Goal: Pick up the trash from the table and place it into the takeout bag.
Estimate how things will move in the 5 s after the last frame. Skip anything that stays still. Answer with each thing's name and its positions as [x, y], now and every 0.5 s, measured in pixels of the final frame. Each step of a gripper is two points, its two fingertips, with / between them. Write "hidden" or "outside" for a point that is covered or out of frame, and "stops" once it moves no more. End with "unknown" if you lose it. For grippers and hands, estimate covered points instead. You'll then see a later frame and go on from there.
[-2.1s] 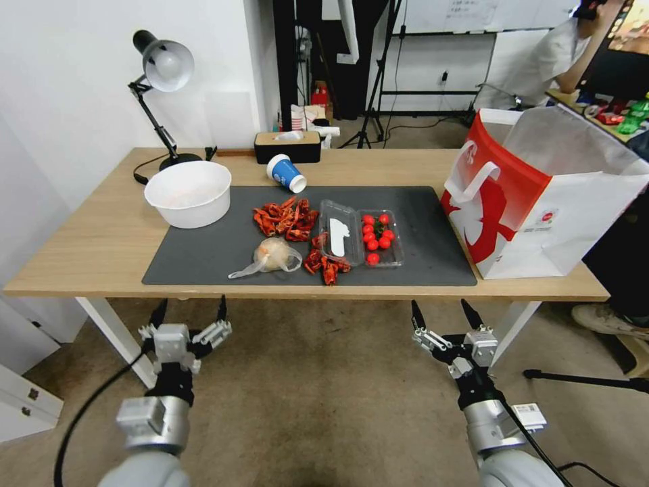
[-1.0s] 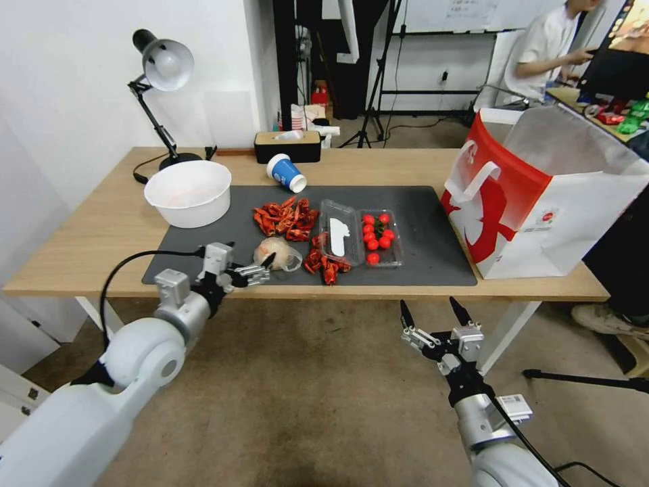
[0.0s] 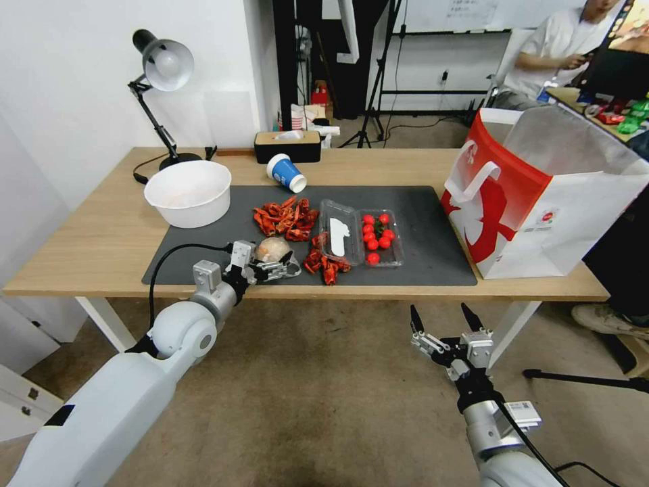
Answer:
bun in clear plastic bag: [276, 256] [275, 253] [293, 205] [376, 131] [504, 90] [553, 120] hidden hidden hidden hidden hidden
robot's left gripper: [256, 243]/[292, 252] [267, 248]/[284, 253] [275, 197]/[278, 198] [381, 122]/[384, 124] [517, 72]/[521, 73] [555, 122]/[558, 125] [544, 128]/[555, 139] [535, 106]/[570, 138] [446, 93]/[490, 122] [296, 173]/[336, 192] [185, 276]/[233, 282]
robot's right gripper: [463, 304]/[414, 305] [464, 303]/[414, 305] [464, 302]/[414, 304] [469, 305]/[418, 306] [472, 309]/[420, 309] [476, 314]/[423, 312] [478, 316]/[425, 314] [478, 314]/[424, 313] [475, 311]/[422, 310] [473, 310]/[420, 311] [471, 311]/[417, 312]

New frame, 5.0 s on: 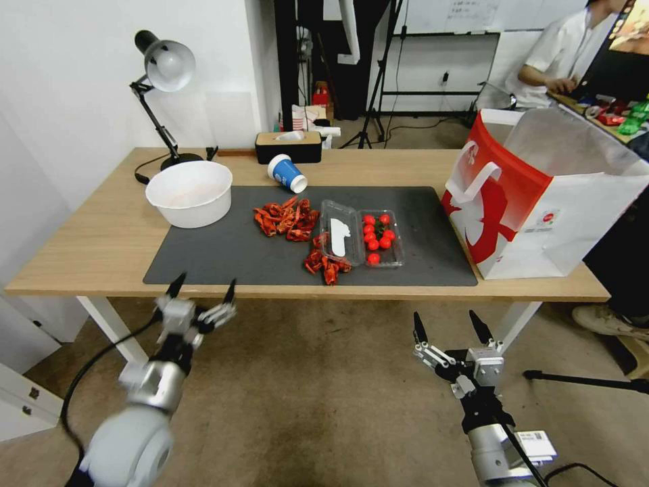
robot's left gripper: [185, 276]/[233, 282] [181, 304]/[229, 307] [178, 303]/[226, 306] [174, 287]/[223, 290] [217, 203]/[258, 201] [266, 169]/[303, 165] [274, 168]/[308, 163] [277, 181]/[309, 171] [280, 173]/[311, 163] [281, 175]/[311, 166] [277, 183]/[308, 175]
robot's right gripper: [471, 311]/[417, 312] [468, 306]/[416, 307] [467, 305]/[415, 308] [466, 308]/[414, 311] [472, 307]/[419, 309] [477, 307]/[425, 308] [479, 310]/[427, 310] [483, 314]/[429, 313] stops

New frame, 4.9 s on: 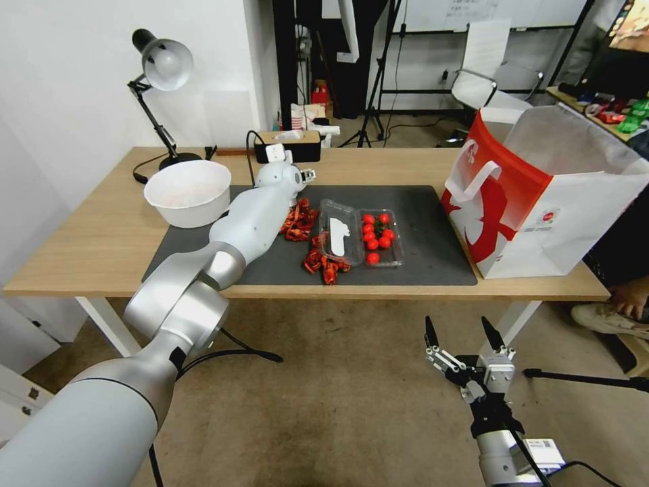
blue paper cup: [286, 174] [284, 171] [286, 150] [348, 103] [544, 71] [555, 96] [545, 162] hidden hidden hidden hidden
robot's left gripper: [279, 181]/[310, 173] [277, 184]/[298, 179] [278, 185]/[293, 181] [322, 117]/[340, 117] [511, 86]/[530, 107] [524, 110]/[539, 132] [504, 98]/[531, 135] [431, 98]/[469, 128] [298, 151]/[339, 169] [206, 208]/[255, 218] [173, 274]/[223, 277]
robot's right gripper: [484, 317]/[429, 316] [483, 320]/[428, 320] [482, 323]/[427, 322] [482, 317]/[427, 317] [484, 321]/[428, 319] [485, 324]/[430, 323] [481, 322]/[427, 321] [478, 321]/[424, 320] [478, 322]/[424, 321] [477, 319]/[422, 317] [469, 306]/[415, 310]

